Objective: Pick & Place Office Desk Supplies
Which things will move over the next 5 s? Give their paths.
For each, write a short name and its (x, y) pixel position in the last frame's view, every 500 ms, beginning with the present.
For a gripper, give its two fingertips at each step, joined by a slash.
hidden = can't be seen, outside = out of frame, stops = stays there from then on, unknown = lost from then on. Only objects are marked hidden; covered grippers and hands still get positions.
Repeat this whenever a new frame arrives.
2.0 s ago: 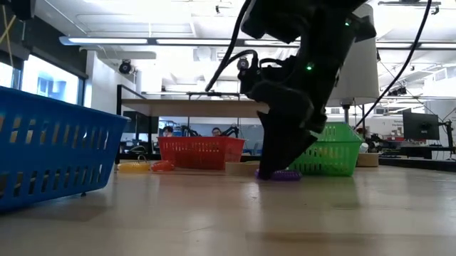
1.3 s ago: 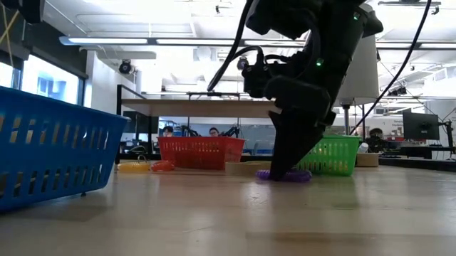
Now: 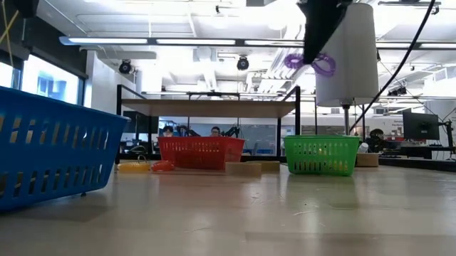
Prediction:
purple coil keychain: (311, 63) (308, 118) (308, 139) (308, 158) (305, 166) (305, 166) (305, 166) (305, 166) (305, 166) (305, 166) hidden
green plastic basket: (322, 155) (322, 155) (326, 155) (330, 155) (336, 155) stops
robot's left gripper: (28, 17)/outside (73, 6)/outside (113, 28)/(104, 23) (123, 38)/(114, 35) (127, 46)/(118, 42) (126, 46)/(118, 42) (126, 46)/(118, 42) (126, 46)/(117, 42) (126, 46)/(117, 42) (127, 46)/(118, 42) (133, 49)/(125, 46)
robot's right gripper: (310, 64)/(310, 63) (308, 115)/(308, 115) (316, 136)/(316, 136) (327, 146)/(327, 146) (344, 146)/(344, 146) (323, 113)/(327, 115) (329, 86)/(337, 87) (320, 126)/(328, 126) (325, 133)/(332, 132) (346, 146)/(354, 148) (341, 154)/(349, 156)

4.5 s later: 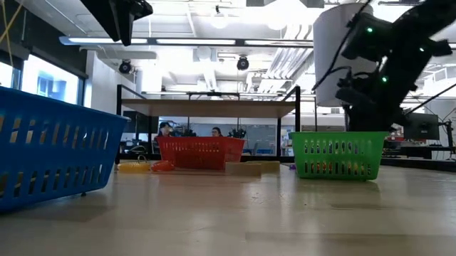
green plastic basket: (337, 155) (336, 155) (335, 155) (325, 155) (317, 154) stops
robot's left gripper: (128, 46)/(119, 42) (133, 50)/(125, 46) (133, 50)/(125, 46) (134, 50)/(127, 46) (136, 49)/(129, 45) (141, 47)/(134, 44) (144, 47)/(136, 43) (148, 46)/(140, 42) stops
robot's right gripper: (347, 148)/(355, 149) (341, 155)/(349, 157) (336, 160)/(347, 164) (317, 166)/(330, 169) (316, 172)/(323, 167) (312, 170)/(318, 168) (311, 168)/(312, 165) (312, 169)/(312, 167) (313, 169)/(313, 169) (313, 168)/(313, 168) (309, 163)/(310, 162)

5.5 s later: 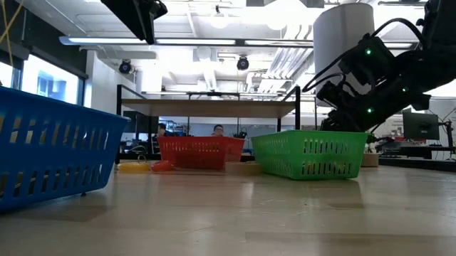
purple coil keychain: hidden hidden hidden hidden (341, 141) (309, 127) (276, 112) (275, 137) hidden hidden hidden
green plastic basket: (310, 154) (302, 154) (289, 154) (282, 154) stops
large tan rubber band: (251, 169) (248, 169) (243, 169) (236, 169) stops
robot's left gripper: (152, 44)/(145, 41) (152, 44)/(145, 41) (152, 43)/(145, 39) (151, 43)/(145, 39) (137, 60)/(130, 55) (126, 81)/(119, 77) (131, 81)/(126, 76) (126, 82)/(119, 77) (163, 81)/(154, 78) (139, 134)/(134, 134) (136, 143)/(136, 142)
robot's right gripper: (299, 153)/(300, 151) (299, 168)/(300, 163) (293, 182)/(294, 179) (298, 181)/(299, 181) (328, 139)/(328, 139) (293, 48)/(294, 49) (275, 114)/(275, 114) (270, 131)/(274, 133) (262, 112)/(265, 113) (272, 114)/(274, 114) (275, 117)/(278, 116)

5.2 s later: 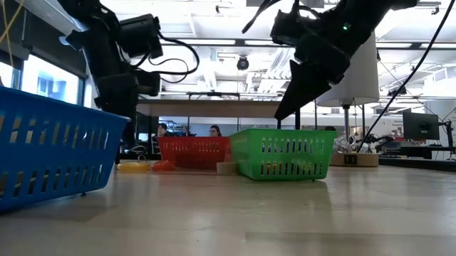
yellow coil keychain: (133, 166) (133, 166) (133, 166) (134, 152) (136, 138) (164, 98) (212, 41) (217, 35) (222, 44) (224, 46) (234, 55)
robot's left gripper: (132, 145)/(132, 143) (133, 149)/(137, 146) (124, 167)/(131, 167) (119, 176)/(121, 179) (118, 164)/(118, 164) (162, 101)/(162, 101) (210, 38)/(210, 38) (214, 33)/(214, 33) (219, 43)/(220, 43) (221, 48)/(221, 49) (220, 39)/(220, 41)
robot's right gripper: (277, 118)/(279, 117) (277, 118)/(279, 117) (277, 118)/(279, 117) (276, 118)/(278, 117) (276, 117)/(279, 116) (257, 92)/(261, 90) (227, 40)/(236, 46) (218, 38)/(227, 45) (216, 36)/(221, 40) (220, 44)/(221, 44) (222, 49)/(223, 49)

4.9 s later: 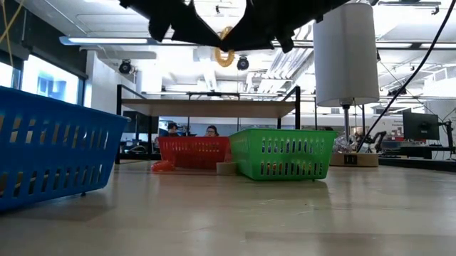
yellow coil keychain: (225, 47) (267, 85) (279, 113) (281, 131) (288, 141) (290, 148) (291, 149) (291, 149) (291, 149) (293, 149) (295, 149)
robot's left gripper: (220, 41)/(221, 43) (214, 44)/(215, 48) (206, 68)/(207, 69) (207, 73)/(206, 72) (205, 81)/(206, 79) (206, 81)/(206, 79) (215, 90)/(213, 87) (224, 140)/(221, 142) (225, 151)/(220, 155) (231, 156)/(227, 160) (227, 166)/(223, 171)
robot's right gripper: (222, 48)/(222, 48) (247, 69)/(248, 69) (277, 113)/(277, 113) (274, 135)/(275, 135) (286, 142)/(287, 142) (279, 136)/(285, 136) (282, 78)/(288, 79) (296, 54)/(300, 58) (297, 53)/(301, 57) stops

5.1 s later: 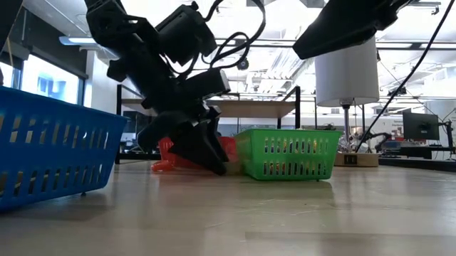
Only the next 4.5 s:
large tan rubber band: (239, 169) (226, 135) (212, 102) (195, 66) (164, 18) (124, 7) hidden hidden hidden (56, 53)
robot's left gripper: (226, 167)/(222, 172) (223, 171)/(221, 173) (225, 148)/(225, 148) (202, 33)/(202, 33) outside outside outside outside outside outside
robot's right gripper: (295, 51)/(299, 56) (296, 52)/(300, 58) (300, 55)/(301, 62) (303, 53)/(303, 63) (305, 45)/(303, 60) (326, 13)/(318, 37) outside/(318, 22) outside/(315, 18) stops

